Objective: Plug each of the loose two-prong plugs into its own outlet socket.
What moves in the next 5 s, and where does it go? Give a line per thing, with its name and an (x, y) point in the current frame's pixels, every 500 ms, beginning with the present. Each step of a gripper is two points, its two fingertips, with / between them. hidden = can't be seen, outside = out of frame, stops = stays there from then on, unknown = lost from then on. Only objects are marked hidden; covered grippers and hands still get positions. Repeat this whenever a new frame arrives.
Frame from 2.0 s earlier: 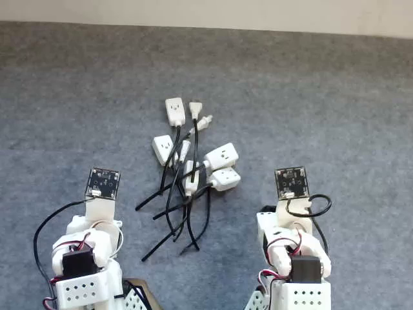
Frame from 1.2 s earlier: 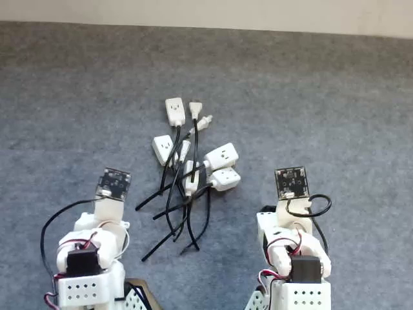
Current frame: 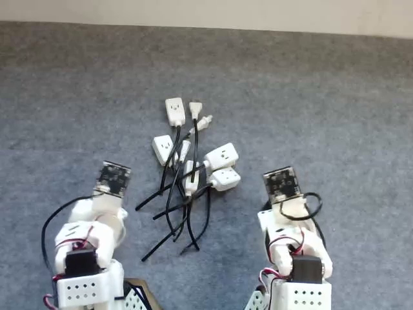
white outlet socket: (165, 150) (165, 150) (165, 150) (165, 151) (164, 151) (161, 151) (156, 150) (156, 150) (160, 150) (157, 147) hidden
left gripper: (112, 215)/(106, 213) (94, 204)/(88, 203) (84, 188)/(77, 185) (116, 146)/(104, 139) (160, 141)/(139, 131) (157, 155)/(136, 145) (131, 161)/(108, 154) (150, 140)/(125, 136) (164, 147)/(143, 148) (163, 147)/(149, 145) outside
right gripper: (281, 216)/(287, 214) (292, 215)/(299, 215) (297, 200)/(304, 199) (281, 203)/(289, 202) (270, 211)/(278, 209) stops

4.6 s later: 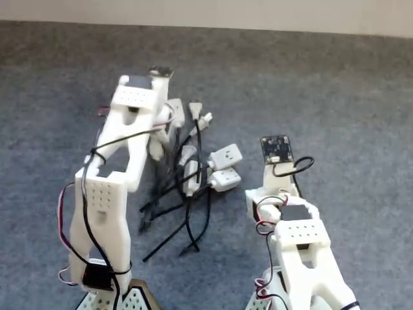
white outlet socket: (156, 146) hidden hidden hidden hidden (115, 225) (131, 232) (131, 236) (130, 250) (129, 262) (130, 258)
white two-prong plug: (187, 153) (183, 156) (179, 160) stops
left gripper: (163, 147)/(150, 143) outside outside outside (65, 191)/(53, 182) (117, 233)/(106, 220) (128, 242)/(116, 222) (118, 223)/(100, 207) (120, 237)/(102, 221) (118, 236)/(103, 218) (119, 232)/(106, 212)

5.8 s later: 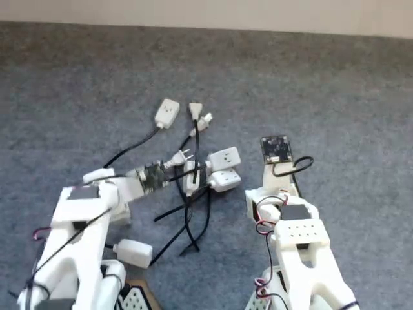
white outlet socket: (134, 253) (131, 260) (131, 259) (131, 259) (133, 258) (135, 258) (138, 255) (139, 252) (139, 253) (141, 232) (143, 211)
left gripper: (121, 226)/(110, 203) (121, 226)/(108, 205) (112, 201)/(99, 181) (106, 165)/(85, 152) (113, 189)/(96, 172) (121, 212)/(107, 192) (124, 226)/(113, 204) (130, 238)/(123, 216) (139, 263)/(138, 241) (137, 243)/(135, 223) (129, 216)/(124, 195)

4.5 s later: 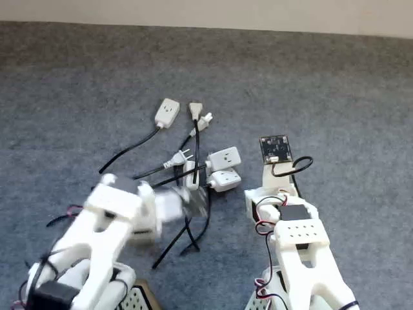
white outlet socket: (141, 232) (143, 211) (143, 210) (143, 207) (143, 207) (143, 207) (143, 207) (139, 207) (135, 210) (128, 218) (132, 214)
left gripper: (137, 243)/(135, 223) (129, 216)/(124, 195) (134, 219)/(129, 195) (140, 217)/(132, 192) (134, 198)/(119, 180) (130, 184)/(112, 169) (144, 208)/(129, 190) (136, 216)/(127, 195) (129, 225)/(124, 202) (122, 233)/(117, 211) (125, 227)/(121, 205)

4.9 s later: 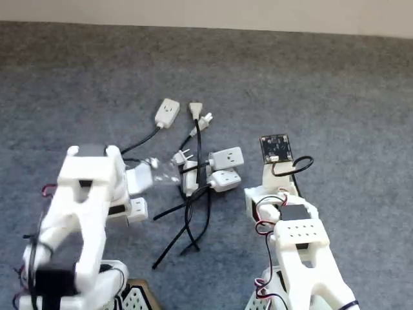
white outlet socket: (130, 211) (139, 224) (147, 234) stops
left gripper: (124, 225)/(119, 203) (132, 238)/(128, 213) (133, 238)/(126, 212) (110, 191)/(77, 161) (103, 170)/(52, 162) (99, 159)/(38, 165) (100, 163)/(42, 173) (101, 167)/(47, 181) (103, 170)/(50, 183) (106, 171)/(54, 181) (109, 172)/(58, 179)
right gripper: (270, 211)/(277, 209) (270, 211)/(277, 209) (270, 211)/(277, 209) (270, 211)/(277, 209) (270, 211)/(277, 209) (268, 206)/(276, 205) (265, 196)/(274, 194) (262, 186)/(271, 184) (247, 177)/(257, 174) (224, 169)/(237, 165) (203, 161)/(219, 155)

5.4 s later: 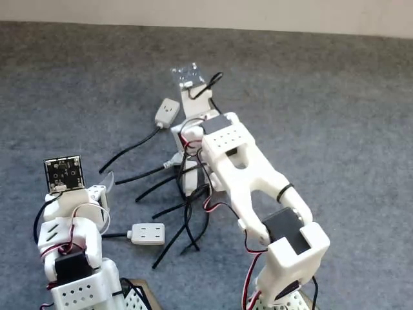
white two-prong plug: hidden hidden hidden hidden hidden hidden (199, 103) (230, 121) (283, 151) (268, 194) (270, 192)
white outlet socket: (191, 178) (191, 178) (191, 178) (191, 178) (191, 178) (193, 179) (197, 180) stops
right gripper: (195, 152)/(212, 146) (185, 160)/(202, 152) (193, 153)/(209, 146) (196, 153)/(210, 148) (197, 157)/(205, 154) (202, 153)/(208, 151) (210, 144)/(216, 142) (245, 158)/(250, 156) (298, 188)/(303, 185) (284, 244)/(289, 242) (294, 243)/(301, 239)

